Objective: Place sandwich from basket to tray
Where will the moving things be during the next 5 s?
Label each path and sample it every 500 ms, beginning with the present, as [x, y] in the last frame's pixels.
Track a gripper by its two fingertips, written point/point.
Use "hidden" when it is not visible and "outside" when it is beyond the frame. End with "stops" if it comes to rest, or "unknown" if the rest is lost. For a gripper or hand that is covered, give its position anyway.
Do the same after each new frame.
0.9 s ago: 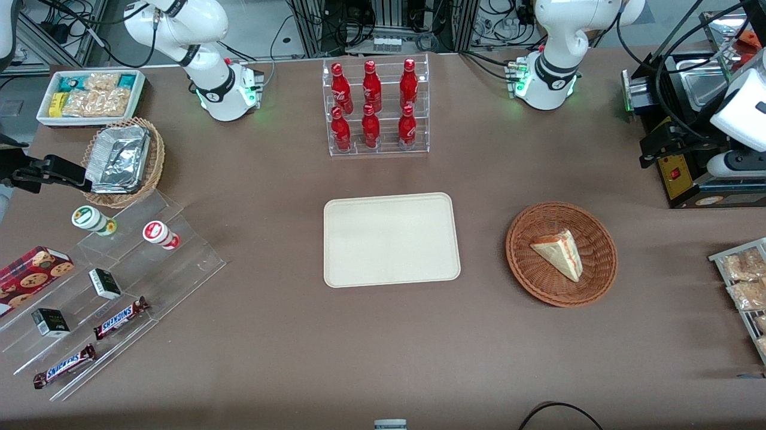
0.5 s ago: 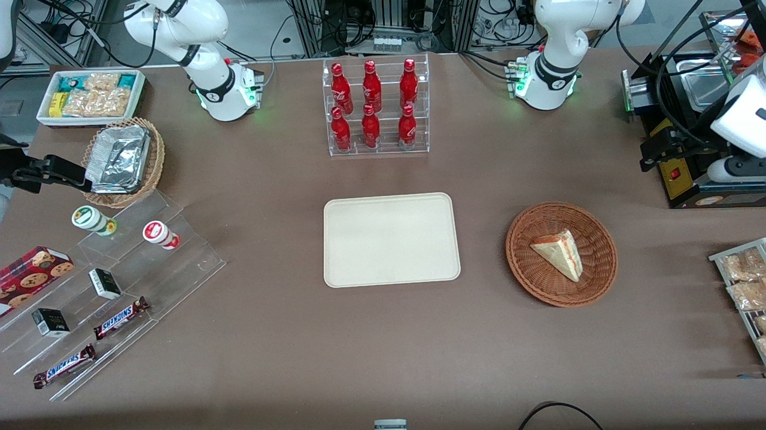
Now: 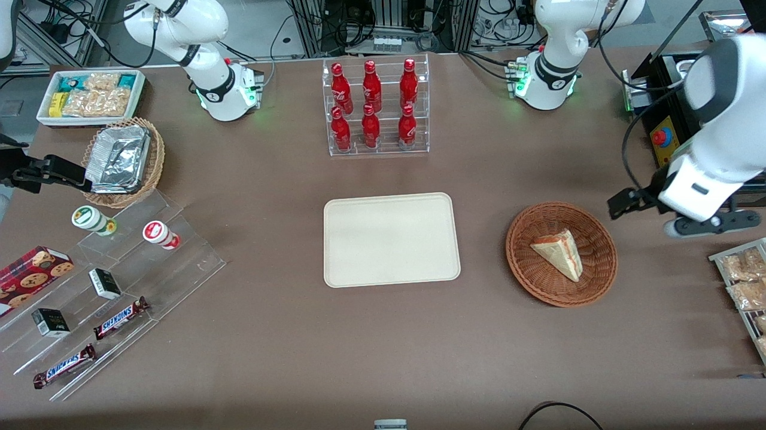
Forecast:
triangular sandwich: [560, 254] [560, 254] [560, 254] [560, 254] [566, 252] [518, 242] [450, 234] [400, 231] [393, 233] stops
gripper: [614, 215]/[657, 209] [575, 240]/[603, 222] [557, 245]/[579, 226] [548, 254]/[568, 235] [561, 249]/[568, 242] [530, 223]/[536, 220] [440, 211]/[446, 210] [393, 213]/[399, 213] [387, 220]/[392, 220] [386, 222]/[393, 222] [380, 221]/[411, 218]

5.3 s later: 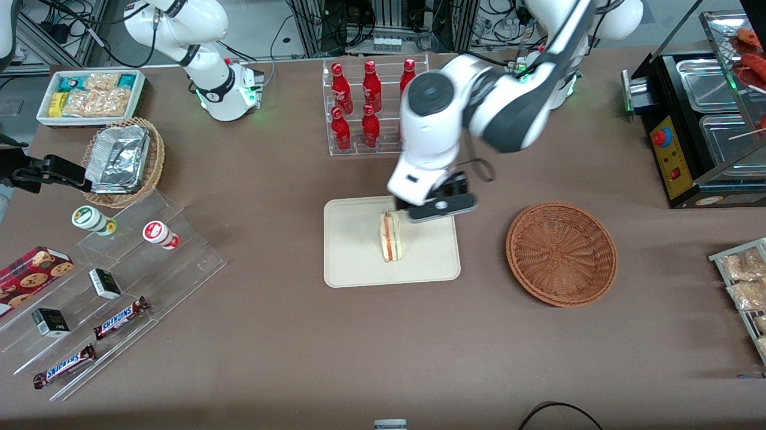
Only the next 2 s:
gripper: [412, 213]/[450, 204] [515, 197]/[558, 184] [622, 172]/[671, 165] [634, 168]/[685, 166] [632, 175]/[685, 175]

